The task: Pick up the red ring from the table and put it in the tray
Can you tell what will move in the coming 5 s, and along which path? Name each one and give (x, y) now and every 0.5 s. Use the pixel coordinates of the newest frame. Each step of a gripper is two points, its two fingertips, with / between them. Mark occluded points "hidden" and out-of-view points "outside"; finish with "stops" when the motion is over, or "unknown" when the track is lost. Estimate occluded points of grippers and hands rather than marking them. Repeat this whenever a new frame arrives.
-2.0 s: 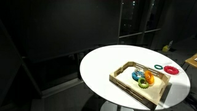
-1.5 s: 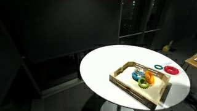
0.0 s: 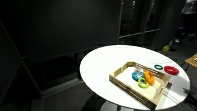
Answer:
gripper: (190, 44)/(179, 47) (188, 49)/(177, 51) (187, 49)/(176, 52) (182, 55)/(171, 57) (180, 62)/(169, 64) (178, 67)/(167, 68) (176, 69)/(165, 71) (175, 71)/(166, 72) (173, 72)/(167, 72) (172, 72)/(168, 73) (171, 68)/(167, 68)

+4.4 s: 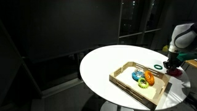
red ring: (175, 72) (173, 69) (170, 62) (163, 62) (156, 66) (151, 69) (146, 69) (145, 69) stops
gripper: (172, 72)/(168, 73) (171, 69)/(167, 70) (167, 63)/(163, 63) (159, 63)/(155, 62) (153, 66)/(149, 66) (148, 69)/(144, 69) (144, 69)/(140, 70) (145, 68)/(138, 69) (150, 67)/(138, 67) (159, 61)/(147, 63) (173, 52)/(162, 55)

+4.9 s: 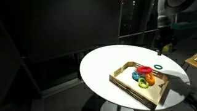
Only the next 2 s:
gripper: (171, 53)/(160, 56) (188, 44)/(178, 47) (196, 32)/(188, 35) outside outside

